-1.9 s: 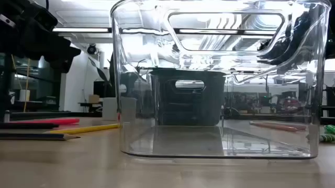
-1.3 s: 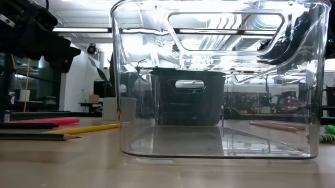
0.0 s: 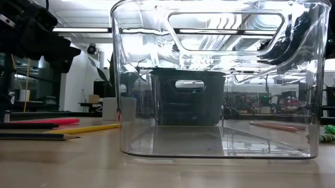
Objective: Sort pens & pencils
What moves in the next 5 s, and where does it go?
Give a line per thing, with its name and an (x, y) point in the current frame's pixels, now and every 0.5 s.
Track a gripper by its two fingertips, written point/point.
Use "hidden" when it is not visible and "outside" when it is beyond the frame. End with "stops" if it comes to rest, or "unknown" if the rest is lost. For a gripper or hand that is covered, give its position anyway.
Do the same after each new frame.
robot's left gripper: (80, 52)/(71, 45) (80, 52)/(71, 45) (87, 20)/(81, 9) outside outside outside outside (75, 19)/(73, 12) (72, 37)/(69, 32) stops
robot's right gripper: (257, 56)/(257, 57) (257, 56)/(257, 57) (257, 56)/(257, 57) (260, 19)/(259, 21) (263, 17)/(263, 18) outside (234, 29)/(235, 30) (244, 64)/(245, 65) (269, 84)/(270, 84) (284, 102)/(296, 104) (281, 104)/(291, 105)

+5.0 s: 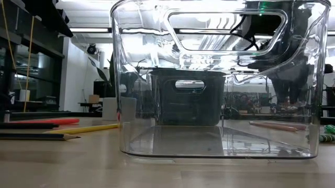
pink pen: (285, 126) (285, 126) (285, 126) (285, 126) (284, 126) (281, 122) (275, 113) (260, 97) (230, 67) (206, 38) (196, 4)
robot's right gripper: (281, 104)/(291, 105) (274, 117)/(283, 117) (276, 128)/(284, 128) (278, 129)/(286, 128) (280, 129)/(284, 128) (281, 128)/(282, 128) (271, 116)/(271, 116) (253, 95)/(253, 95) (224, 68)/(224, 69) (200, 40)/(200, 41) (188, 14)/(189, 15)

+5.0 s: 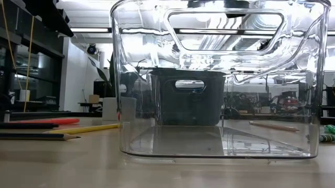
pink pen: (196, 4) (201, 17) (212, 39) (213, 71) (209, 110) (207, 134) stops
robot's left gripper: (72, 36)/(69, 31) (64, 38)/(59, 31) (59, 41)/(54, 36) (59, 41)/(54, 36) (60, 42)/(54, 36) (61, 41)/(56, 36) (59, 41)/(52, 35) (53, 37)/(43, 29) (53, 35)/(42, 28) (53, 35)/(42, 29) (50, 35)/(38, 28)
robot's right gripper: (188, 14)/(189, 15) (189, 17)/(190, 18) (196, 53)/(197, 54) (197, 59)/(205, 65) (223, 30)/(230, 35) (278, 26)/(286, 28) outside (307, 81)/(319, 83) (319, 98)/(333, 99) (328, 112)/outside (329, 124)/outside

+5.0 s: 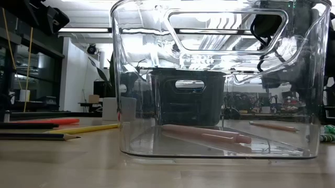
robot's left gripper: (50, 35)/(38, 28) (47, 36)/(34, 30) (47, 36)/(34, 30) (45, 38)/(32, 31) (44, 37)/(30, 30) (42, 36)/(29, 29) (42, 36)/(29, 29) (42, 36)/(29, 29) (42, 36)/(29, 29) (42, 36)/(29, 29) (40, 35)/(25, 27)
robot's right gripper: (329, 124)/outside (330, 127)/outside (327, 127)/outside (328, 126)/outside (324, 101)/outside (314, 110)/(328, 111) (324, 119)/outside (323, 122)/outside (301, 88)/(315, 89) (232, 9)/(239, 14) (296, 43)/(308, 43)

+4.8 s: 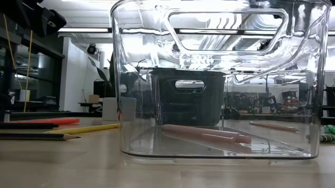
robot's left gripper: (42, 36)/(29, 29) (38, 34)/(24, 26) (38, 34)/(24, 25) (38, 34)/(24, 26) (34, 37)/(19, 28) stops
robot's right gripper: (293, 35)/(303, 34) (296, 62)/(312, 65) (323, 96)/outside (327, 120)/outside (334, 129)/outside (326, 128)/outside (327, 128)/outside (325, 128)/outside (326, 128)/outside (325, 129)/outside (322, 135)/outside

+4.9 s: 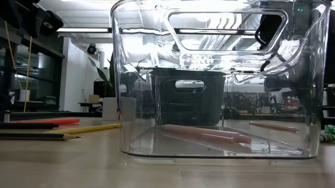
green pen: (330, 129) (329, 130) (328, 131) (327, 130) (325, 125) (323, 105) (306, 90) (290, 68) (267, 41) (246, 22) hidden
robot's left gripper: (35, 36)/(19, 28) (35, 36)/(19, 28) (36, 36)/(21, 27) (36, 35)/(21, 27) (36, 35)/(21, 27) (37, 35)/(21, 27) (40, 33)/(25, 25) (45, 29)/(32, 19) (69, 8)/outside outside outside
robot's right gripper: (326, 132)/outside (322, 138)/outside (327, 138)/outside (327, 137)/(334, 138) (321, 132)/(328, 132) (311, 111)/(318, 111) (299, 93)/(305, 94) (279, 70)/(283, 72) (253, 39)/(256, 42) (235, 10)/(237, 14) outside

